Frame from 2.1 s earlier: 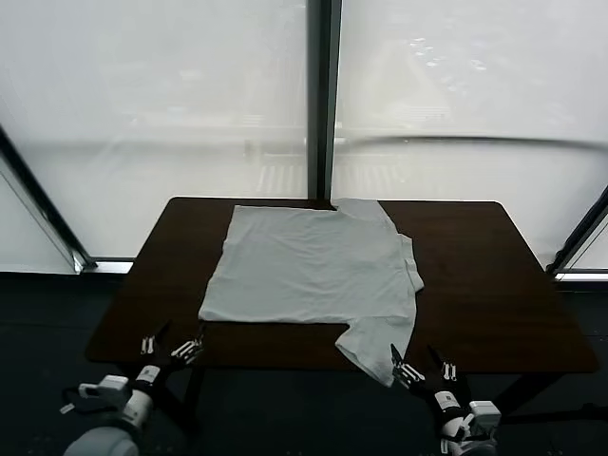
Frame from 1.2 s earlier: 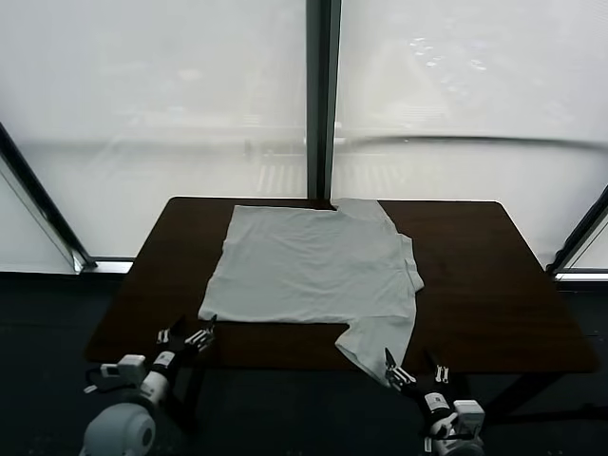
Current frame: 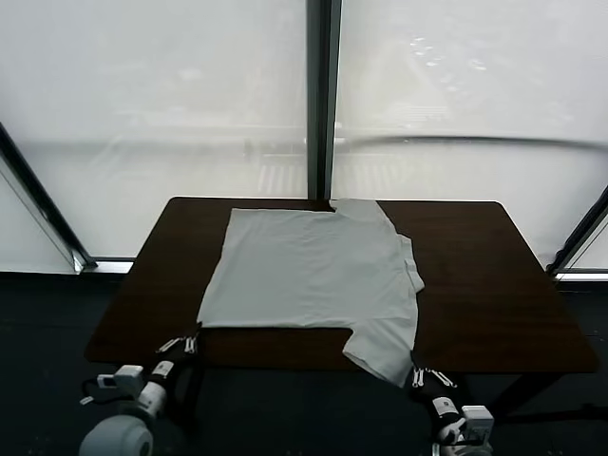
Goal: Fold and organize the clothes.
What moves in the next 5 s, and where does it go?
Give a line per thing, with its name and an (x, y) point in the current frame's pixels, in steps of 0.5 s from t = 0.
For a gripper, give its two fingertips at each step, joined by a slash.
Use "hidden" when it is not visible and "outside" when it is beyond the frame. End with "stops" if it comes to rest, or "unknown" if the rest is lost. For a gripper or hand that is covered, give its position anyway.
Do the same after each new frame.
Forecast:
white t-shirt: (318, 277) (313, 296) (314, 286) (315, 275) (315, 271) (315, 270) (315, 270) (315, 270) (315, 270) (315, 270) (314, 276)
robot's left gripper: (192, 331)/(195, 331) (187, 345)/(191, 345) (197, 310)/(201, 310) (208, 287)/(211, 287) (211, 270)/(214, 270) (205, 266)/(212, 266) (179, 273)/(213, 277) (190, 300)/(223, 302) (194, 304)/(224, 306) (207, 304)/(212, 304) (205, 317)/(210, 318)
robot's right gripper: (421, 359)/(418, 359) (425, 350)/(421, 350) (420, 300)/(417, 300) (410, 271)/(407, 271) (405, 274)/(402, 274) (406, 274)/(394, 274) (433, 281)/(396, 285) (424, 308)/(388, 317) (414, 315)/(389, 321) (405, 319)/(401, 320) (415, 321)/(412, 322)

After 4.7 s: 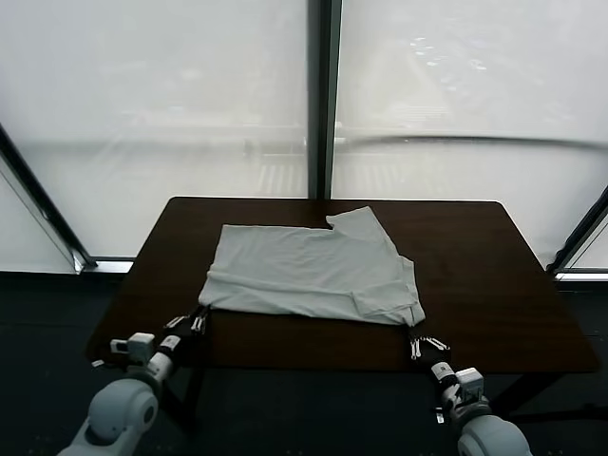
white t-shirt: (315, 270) (314, 280) (312, 291) (306, 296) stops
robot's left gripper: (206, 306)/(211, 306) (201, 327)/(206, 327) (187, 343)/(197, 343) (152, 343)/(192, 343) (161, 278)/(195, 274) (191, 245)/(219, 238) (195, 242)/(223, 236) (195, 246)/(223, 241) (197, 249)/(222, 244) (206, 251)/(216, 250) (207, 246)/(214, 245)
robot's right gripper: (409, 318)/(406, 318) (417, 326)/(413, 327) (429, 331)/(401, 342) (435, 316)/(399, 329) (428, 252)/(395, 256) (410, 222)/(379, 223) (388, 221)/(360, 223) (381, 224)/(357, 225) (378, 229)/(361, 230) (371, 231)/(367, 232) (369, 232)/(367, 232)

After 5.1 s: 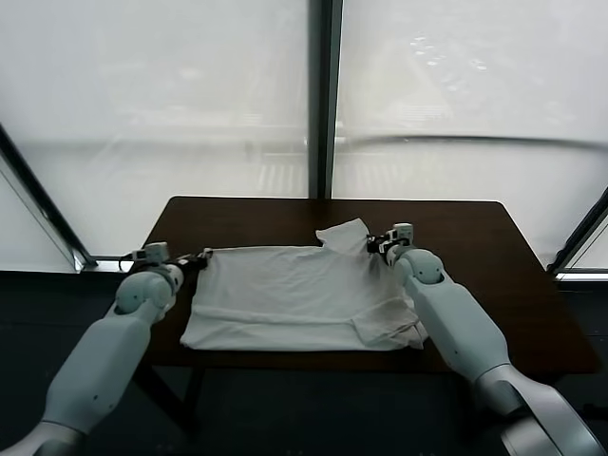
white t-shirt: (305, 296) (305, 296) (304, 295) (303, 293) (301, 296) (301, 305) (302, 309) stops
robot's left gripper: (208, 245)/(214, 244) (205, 241)/(209, 240) (196, 241)/(200, 240) (194, 247)/(199, 247) (189, 256)/(193, 255) (184, 271)/(189, 270) (180, 287)/(185, 287) (162, 316)/(196, 311) (160, 299)/(194, 293) (175, 275)/(206, 268) (190, 281)/(220, 275)
robot's right gripper: (369, 232)/(367, 232) (371, 226)/(368, 226) (379, 212)/(376, 212) (388, 218)/(385, 218) (395, 239)/(392, 239) (394, 267)/(391, 268) (396, 287)/(394, 288) (410, 282)/(379, 290) (414, 266)/(382, 273) (400, 255)/(378, 258) (389, 263)/(379, 264)

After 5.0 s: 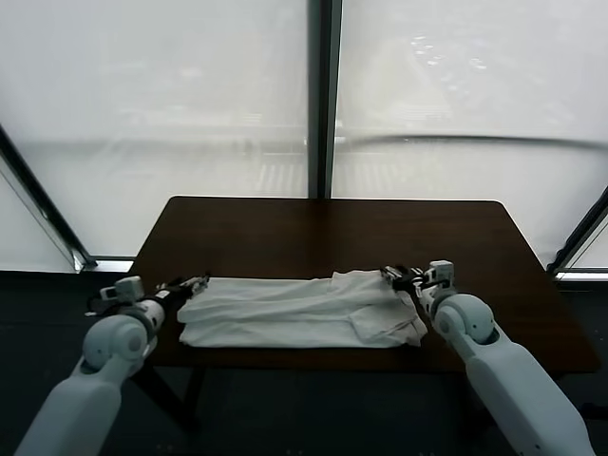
white t-shirt: (302, 311) (302, 311) (302, 311) (300, 306) (297, 295) stops
robot's left gripper: (190, 281)/(220, 275) (198, 279)/(217, 275) (208, 270)/(211, 270) (208, 252)/(212, 251) (184, 254)/(213, 247) (186, 271)/(210, 263) (177, 283)/(199, 276) (184, 290)/(204, 284) (199, 290)/(219, 285) (210, 291)/(227, 288) (214, 288)/(217, 288)
robot's right gripper: (389, 263)/(379, 264) (386, 264)/(382, 265) (386, 264)/(383, 264) (386, 254)/(380, 254) (395, 245)/(365, 248) (414, 226)/(380, 238) (447, 255)/(406, 274) (463, 271)/(419, 290) stops

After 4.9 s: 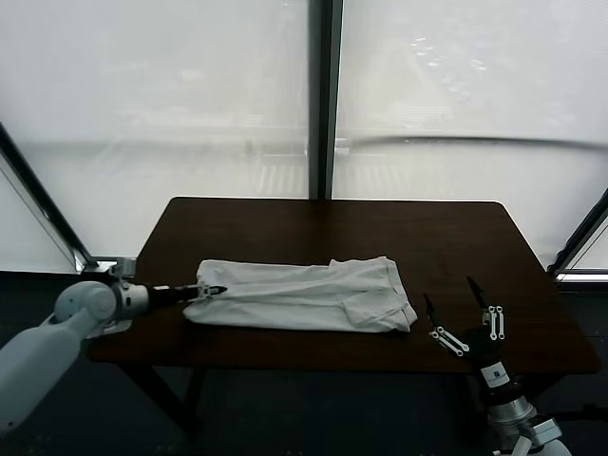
white t-shirt: (299, 295) (296, 295) (246, 296) (252, 295) (258, 294) (260, 295) stops
robot's left gripper: (217, 290)/(220, 290) (182, 281)/(185, 281) (123, 265)/(128, 265) (191, 258)/(195, 258) (248, 260)/(252, 260) (270, 270)/(273, 270) (287, 274)/(290, 275) (292, 279)/(315, 280) (309, 281)/(335, 282) (307, 258)/(333, 263) (240, 220)/(269, 225)
robot's right gripper: (467, 274)/(421, 291) (459, 267)/(414, 284) (445, 254)/(401, 271) (447, 251)/(403, 267) (457, 270)/(412, 281) (460, 272)/(415, 282) (462, 274)/(416, 284) (454, 264)/(409, 276) (449, 263)/(405, 275) (406, 260)/(367, 276) (329, 263)/(298, 288)

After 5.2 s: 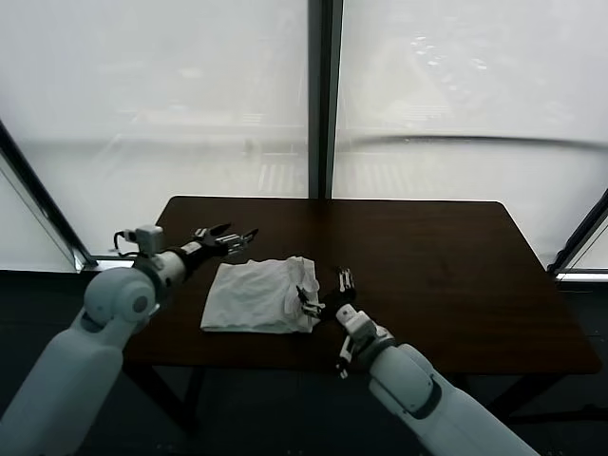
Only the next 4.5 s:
robot's left gripper: (233, 221)/(262, 226) (221, 220)/(250, 224) (221, 226)/(250, 231) (222, 228)/(251, 232) (217, 234)/(247, 237) (216, 241)/(245, 245) (215, 245)/(244, 248) (213, 247)/(242, 250) (209, 248)/(238, 250) (210, 272)/(235, 269)
robot's right gripper: (313, 259)/(284, 286) (290, 261)/(268, 292) (317, 261)/(293, 290) (364, 249)/(334, 271) (344, 250)/(313, 269) (304, 244)/(278, 268) (325, 246)/(300, 269) (365, 242)/(335, 261) (363, 272)/(329, 290) (419, 306)/(378, 323)

